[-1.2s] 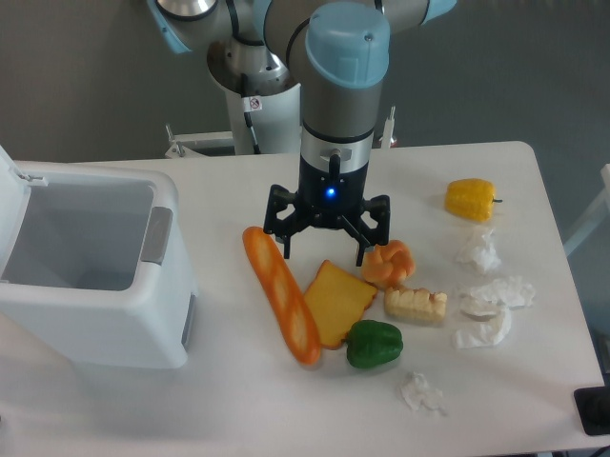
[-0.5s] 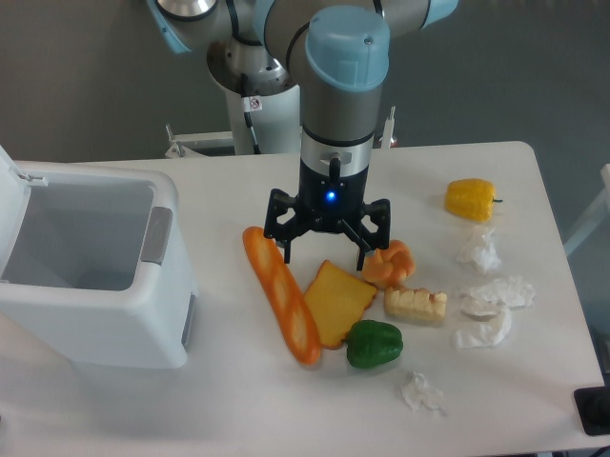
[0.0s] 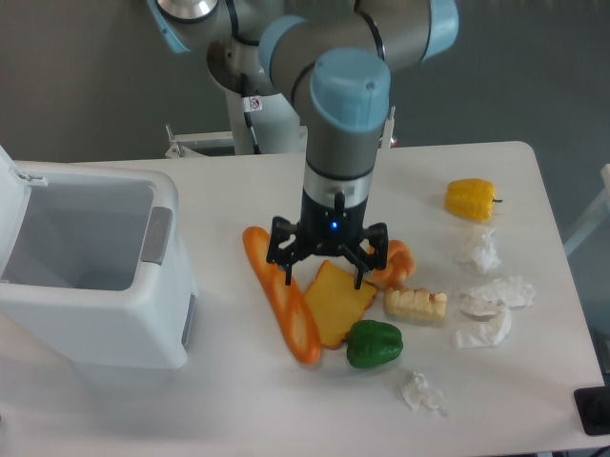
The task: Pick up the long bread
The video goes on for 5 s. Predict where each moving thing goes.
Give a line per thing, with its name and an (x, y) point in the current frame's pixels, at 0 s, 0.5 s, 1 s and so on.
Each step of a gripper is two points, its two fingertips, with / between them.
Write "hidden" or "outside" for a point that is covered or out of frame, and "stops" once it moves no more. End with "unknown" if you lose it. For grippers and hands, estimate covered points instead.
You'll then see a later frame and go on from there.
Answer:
gripper: (354, 283)/(290, 278) (345, 317)/(285, 314) (331, 330)/(275, 327) (329, 341)/(275, 338) (323, 342)/(270, 340) (331, 336)/(277, 336) (341, 329)/(287, 335) (337, 325)/(284, 334) (328, 317)/(276, 326) (325, 324)/(275, 332) (325, 326)/(275, 334)

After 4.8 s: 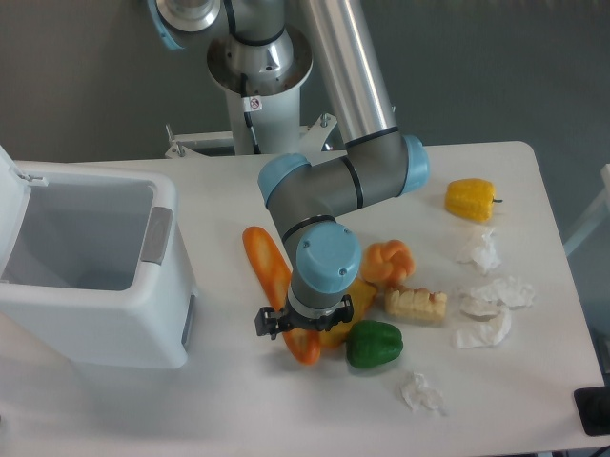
long orange baguette: (282, 295) (282, 295) (282, 295) (280, 295) (280, 294) (282, 293) (289, 293) (297, 289) (311, 275) (325, 260) (329, 257)
gripper: (325, 326)/(275, 334) (326, 326)/(276, 334) (324, 330)/(280, 338) (314, 332)/(288, 336) (307, 334)/(296, 336) (302, 334)/(301, 334) (304, 322)/(302, 322) (309, 317)/(307, 317) (313, 298)/(311, 298) (314, 283)/(314, 283) (318, 276)/(318, 276)

